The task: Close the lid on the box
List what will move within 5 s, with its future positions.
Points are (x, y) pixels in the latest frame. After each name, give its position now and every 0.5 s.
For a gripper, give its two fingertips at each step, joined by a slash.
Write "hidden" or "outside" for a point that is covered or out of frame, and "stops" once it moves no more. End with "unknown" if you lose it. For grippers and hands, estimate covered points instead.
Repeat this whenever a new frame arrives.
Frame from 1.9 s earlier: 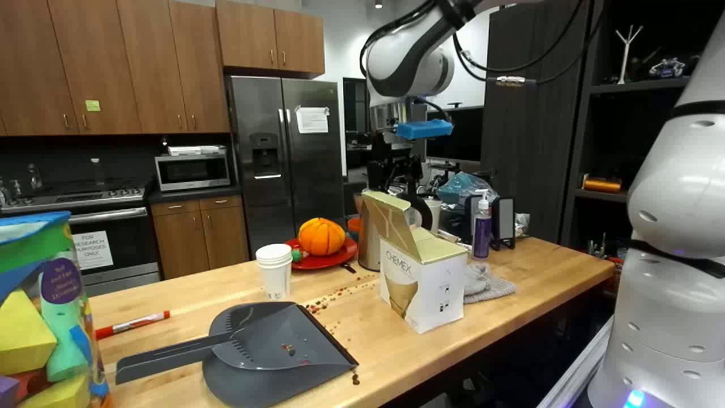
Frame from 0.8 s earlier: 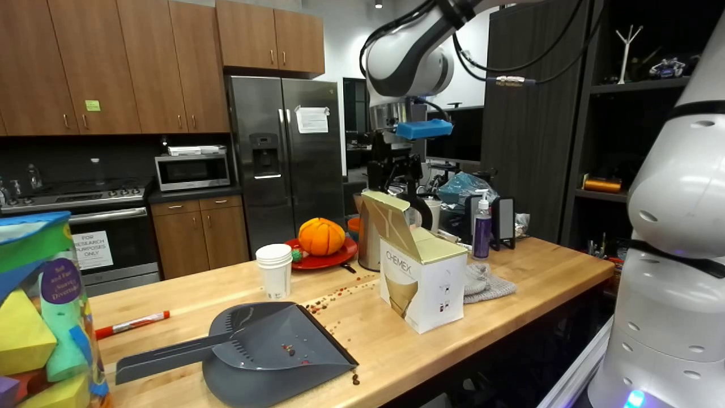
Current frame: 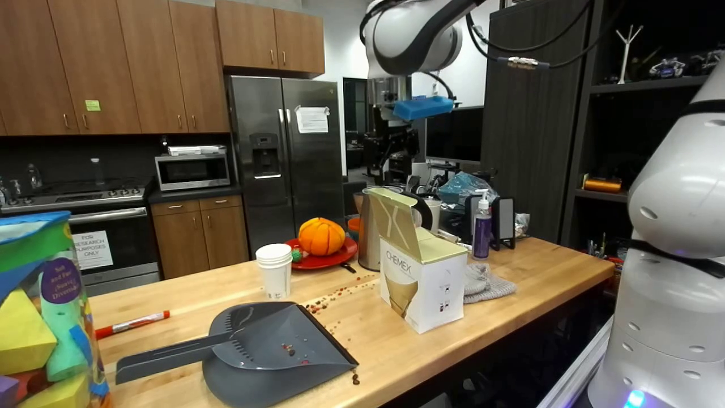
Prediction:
gripper: (406, 176)/(381, 186) (401, 158)/(374, 170) (391, 156)/(362, 168) (387, 157)/(355, 172) (397, 162)/(364, 182) (398, 178)/(366, 200) (401, 187)/(370, 209) (407, 188)/(376, 209) (413, 185)/(382, 204) (418, 185)/(386, 202) (424, 185)/(392, 200)

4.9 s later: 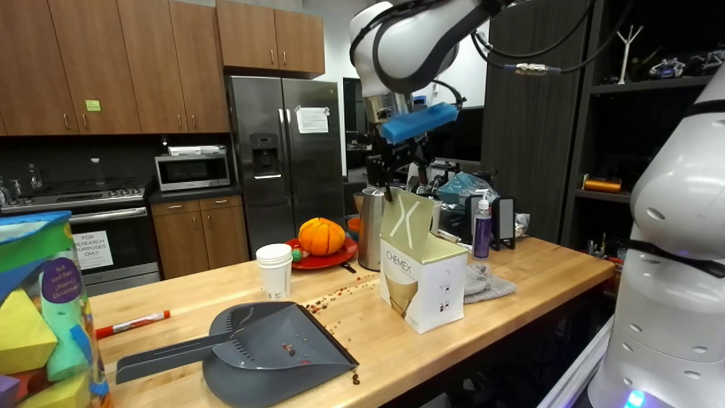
gripper: (423, 185)/(391, 200) (429, 185)/(397, 199) (434, 187)/(402, 201) (444, 193)/(414, 207) (458, 200)/(430, 213) (467, 205)/(439, 216) (471, 209)/(444, 218) (468, 218)/(440, 226) stops

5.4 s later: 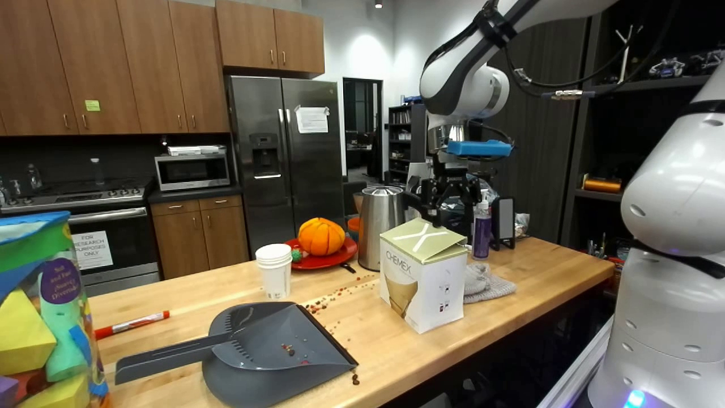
gripper: (468, 224)/(438, 228) (468, 229)/(438, 233) (466, 224)/(436, 228) (467, 210)/(437, 212) (471, 212)/(441, 213) (474, 222)/(443, 223) (470, 228)/(439, 229) stops

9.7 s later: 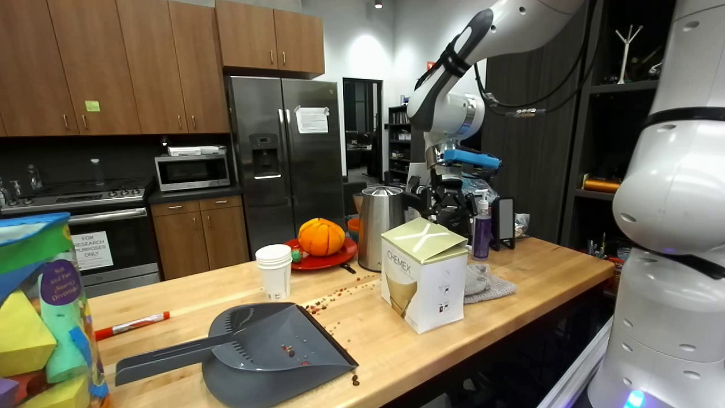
gripper: (467, 234)/(439, 233) (467, 232)/(439, 231) (466, 231)/(438, 230) (468, 224)/(442, 224) (467, 215)/(442, 217) (463, 219)/(438, 222) (464, 222)/(439, 225) (465, 224)/(440, 227) (467, 230)/(442, 235) stops

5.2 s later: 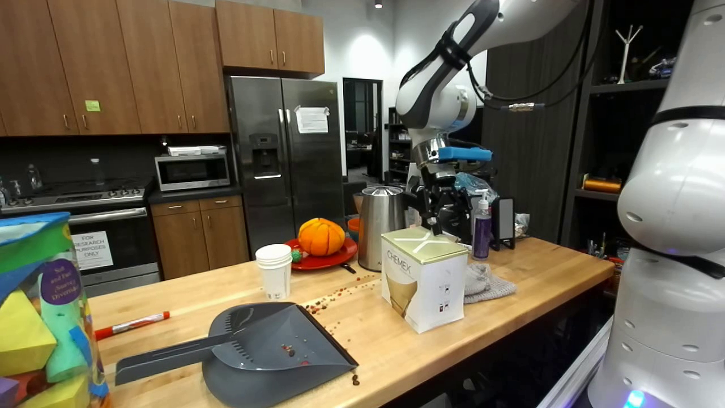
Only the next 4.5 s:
gripper: (465, 231)/(440, 235) (463, 220)/(438, 224) (461, 204)/(436, 210) (459, 195)/(435, 202) (465, 195)/(442, 204) (473, 196)/(454, 207) (473, 194)/(459, 205) (470, 191)/(462, 203) (472, 194)/(467, 207) (471, 195)/(466, 209)

